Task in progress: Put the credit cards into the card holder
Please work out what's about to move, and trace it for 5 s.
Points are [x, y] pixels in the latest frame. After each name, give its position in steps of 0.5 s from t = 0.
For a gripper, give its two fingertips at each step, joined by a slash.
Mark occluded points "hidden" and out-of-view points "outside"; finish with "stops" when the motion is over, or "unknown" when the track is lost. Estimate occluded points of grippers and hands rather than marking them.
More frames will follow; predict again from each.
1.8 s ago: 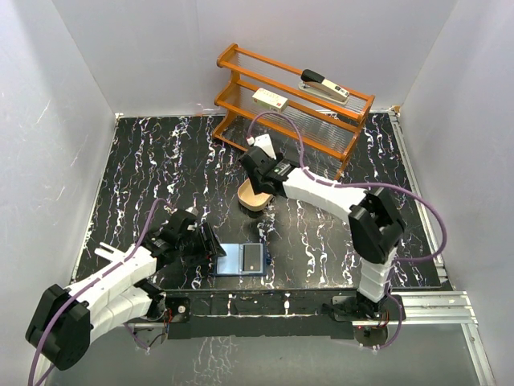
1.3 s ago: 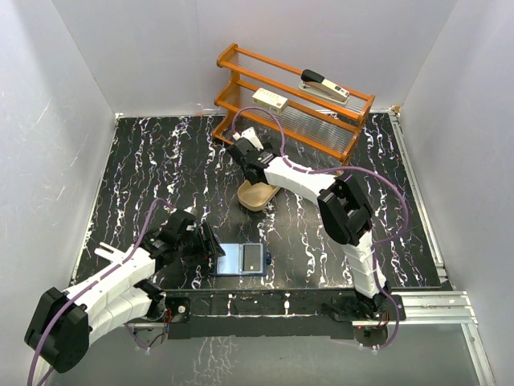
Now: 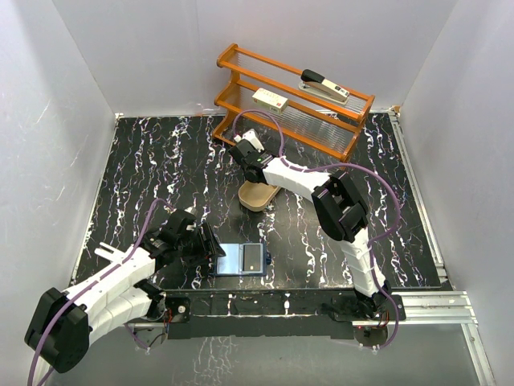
gold credit card: hidden hidden hidden hidden hidden hidden [269, 187] [263, 204] [257, 224] [250, 250] [250, 252]
robot's left gripper: [209, 260]/[224, 253] [209, 260]/[224, 253] [210, 260]/[225, 253] [210, 260]/[225, 253] [211, 261]/[225, 254] [211, 261]/[226, 254] [210, 263]/[224, 256] [213, 264]/[224, 258] [221, 262]/[222, 260] [219, 263]/[223, 260] [219, 268]/[221, 267]
robot's right gripper: [271, 171]/[276, 169] [271, 171]/[275, 169] [271, 171]/[275, 169] [271, 171]/[273, 169] [270, 171]/[273, 169] [269, 167]/[271, 166] [264, 165]/[265, 164] [266, 187]/[267, 186] [260, 217]/[262, 217] [254, 244]/[255, 244] [255, 247]/[256, 248]

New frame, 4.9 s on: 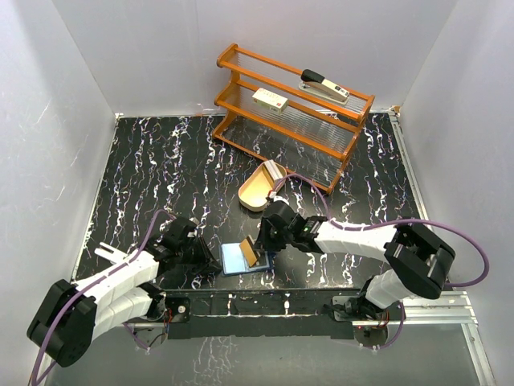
gold credit card: [250, 252] [250, 252] [250, 253] [247, 253] [244, 253] [241, 254] [239, 256] [243, 260] [243, 260] [242, 260] [239, 262]
robot's left gripper: [219, 268]/[221, 267] [220, 268]/[222, 266] [220, 268]/[223, 266] [221, 267]/[224, 266] [222, 267]/[224, 266] [221, 267]/[225, 265] [222, 267]/[226, 264] [216, 264]/[227, 257] [214, 262]/[229, 253] [219, 261]/[233, 251] [223, 262]/[235, 251]
robot's right gripper: [254, 247]/[256, 247] [256, 249]/[258, 249] [256, 249]/[257, 250] [255, 252]/[257, 252] [252, 250]/[254, 250] [245, 250]/[254, 250] [237, 255]/[248, 253] [246, 253]/[261, 250] [266, 247]/[286, 241] [272, 240]/[285, 235] [276, 248]/[278, 248]

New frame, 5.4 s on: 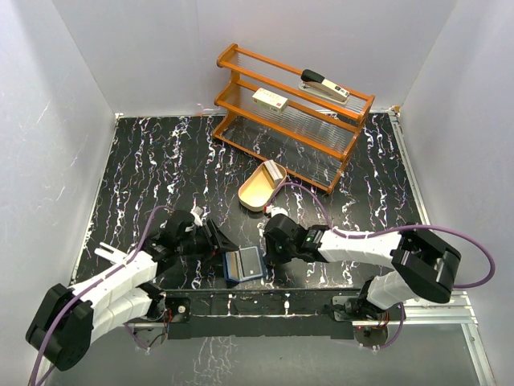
robot's left gripper: [229, 257]/[238, 248] [235, 254]/[243, 245] [240, 258]/[243, 255] [238, 259]/[241, 257] [242, 259]/[245, 257] stops
robot's right gripper: [266, 260]/[269, 259] [261, 259]/[263, 259] [261, 260]/[264, 259] [253, 254]/[267, 252] [255, 258]/[271, 257] [251, 260]/[264, 259] [253, 263]/[261, 261] [251, 259]/[260, 258] [251, 254]/[260, 253] [252, 257]/[261, 256] [251, 259]/[256, 258]

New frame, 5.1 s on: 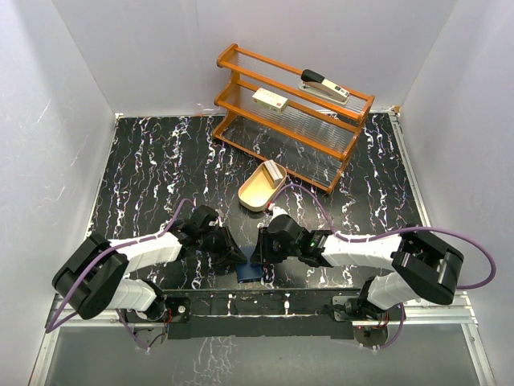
robot's left gripper: [243, 261]/[245, 259] [243, 261]/[245, 259] [243, 261]/[246, 259] [243, 261]/[246, 259] [243, 261]/[246, 259] [243, 261]/[246, 259] [243, 261]/[246, 259] [242, 261]/[245, 259] [243, 261]/[245, 259] [242, 261]/[243, 260] [229, 264]/[233, 261]

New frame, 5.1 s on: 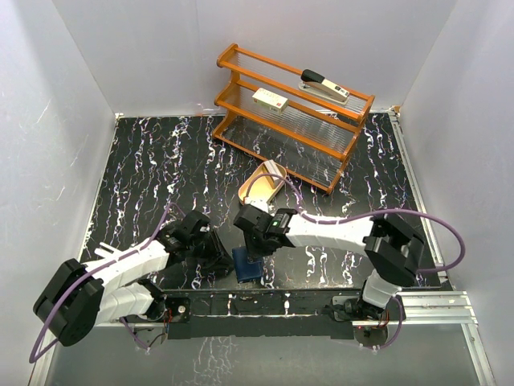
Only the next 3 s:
robot's left gripper: [228, 264]/[233, 261] [232, 263]/[237, 259] [233, 263]/[236, 261] [231, 266]/[235, 263] [223, 242]/[247, 230] [198, 201]/[225, 195] [186, 215]/[211, 208]
robot's right gripper: [249, 256]/[255, 255] [248, 257]/[257, 255] [248, 262]/[259, 258] [253, 257]/[262, 254] [243, 246]/[272, 240] [259, 213]/[291, 212] [271, 217]/[301, 218]

